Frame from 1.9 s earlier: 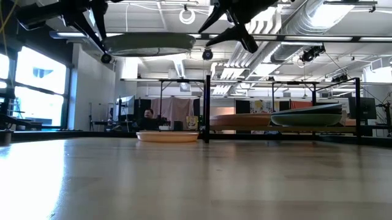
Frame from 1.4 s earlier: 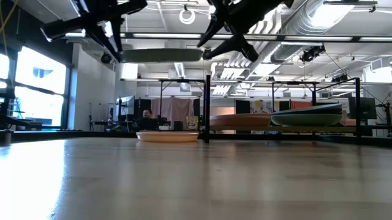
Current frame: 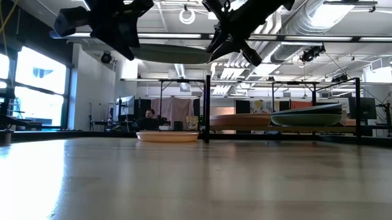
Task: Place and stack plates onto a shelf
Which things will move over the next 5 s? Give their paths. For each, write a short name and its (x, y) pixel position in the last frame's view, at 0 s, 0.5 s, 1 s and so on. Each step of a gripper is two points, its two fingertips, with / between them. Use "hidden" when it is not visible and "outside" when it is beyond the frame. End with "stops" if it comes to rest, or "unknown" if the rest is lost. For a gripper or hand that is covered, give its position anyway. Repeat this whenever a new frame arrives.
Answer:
pale green plate: (171, 54) (181, 52) (190, 50) (217, 65) (244, 80) (247, 97) (241, 105) (241, 115) stops
robot's left gripper: (141, 57)/(136, 60) (142, 49)/(136, 53) (147, 33)/(145, 39) (147, 36)/(148, 41) (147, 43)/(150, 47) (147, 48)/(150, 51) (147, 48)/(150, 51) (147, 48)/(150, 51) (142, 69)/(145, 72) (153, 91)/(153, 94) (154, 119)/(152, 123)
robot's right gripper: (204, 59)/(204, 59) (208, 59)/(208, 59) (218, 60)/(219, 60) (244, 58)/(244, 58) (269, 78)/(269, 78) (268, 95)/(268, 95) (263, 103)/(263, 103) (261, 103)/(265, 105) (251, 78)/(255, 82) (248, 48)/(251, 53) (250, 48)/(253, 53)

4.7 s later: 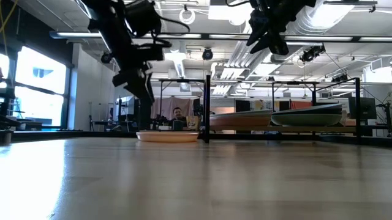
light orange plate: (168, 136) (168, 136) (162, 136) (156, 130) (158, 110) (158, 81) (170, 57) (181, 33) (192, 16) (196, 12) (196, 12)
robot's left gripper: (154, 101)/(152, 104) (153, 129)/(150, 133) (151, 138)/(148, 141) (149, 139)/(149, 139) (150, 117)/(150, 117) (143, 87)/(143, 87) (155, 42)/(155, 42) (163, 35)/(163, 35) (172, 29)/(172, 29) (175, 29)/(174, 30) (175, 30)/(175, 31)
robot's right gripper: (248, 46)/(250, 52) (250, 48)/(253, 53) (250, 48)/(253, 53) (250, 48)/(253, 53) (250, 49)/(253, 55) (245, 50)/(251, 57) (220, 24)/(225, 34) (215, 14)/(219, 24) (215, 15)/(217, 20) (216, 19)/(217, 19) (217, 19)/(217, 19)

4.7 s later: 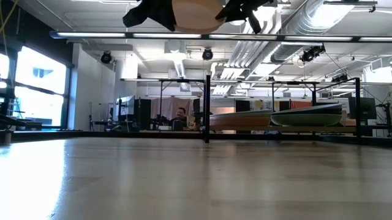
light orange plate: (196, 12) (197, 12) (197, 10) (198, 11) (210, 23) (223, 41) (232, 66) (241, 91) (241, 103) (239, 108) (240, 110)
robot's left gripper: (175, 30)/(174, 31) (176, 29)/(175, 31) (177, 17)/(177, 19) (177, 12)/(177, 16) (171, 2)/(173, 10) outside outside stops
robot's right gripper: (216, 19)/(217, 19) (217, 20)/(217, 20) (219, 22)/(219, 23) (219, 22)/(219, 22) (225, 25)/(225, 26) (252, 48)/(252, 48) (272, 73)/(272, 73) (263, 91)/(263, 92) (261, 103)/(261, 103) (258, 102)/(261, 105) (264, 97)/(270, 101)

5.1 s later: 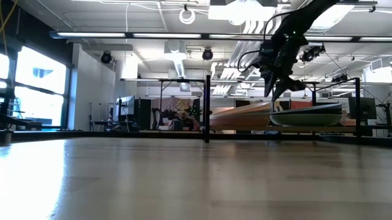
robot's left gripper: outside outside outside outside outside outside outside (115, 23)/(120, 22) (123, 56)/(125, 50) (117, 72)/(116, 66) (107, 94)/(105, 90)
robot's right gripper: (266, 97)/(272, 100) (264, 98)/(269, 101) (263, 102)/(269, 104) (264, 103)/(269, 105) (262, 105)/(267, 108) (262, 104)/(267, 107) (247, 71)/(250, 75) (238, 55)/(240, 61) (244, 72)/(246, 79) (236, 36)/(236, 45) (237, 25)/(236, 35)

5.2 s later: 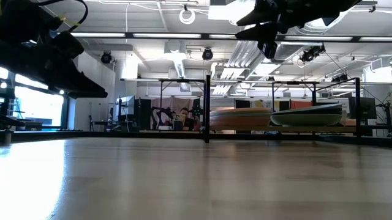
robot's left gripper: (107, 94)/(104, 91) (108, 93)/(106, 91) (108, 94)/(106, 91) (108, 94)/(106, 91) (108, 93)/(106, 90) (109, 73)/(107, 68) (106, 52)/(103, 45) stops
robot's right gripper: (237, 25)/(236, 35) (267, 29)/(263, 38) (291, 54)/(288, 61) (297, 78)/(294, 83) (303, 94)/(300, 99) (303, 94)/(300, 99) (303, 61)/(300, 68) (305, 53)/(301, 60) stops

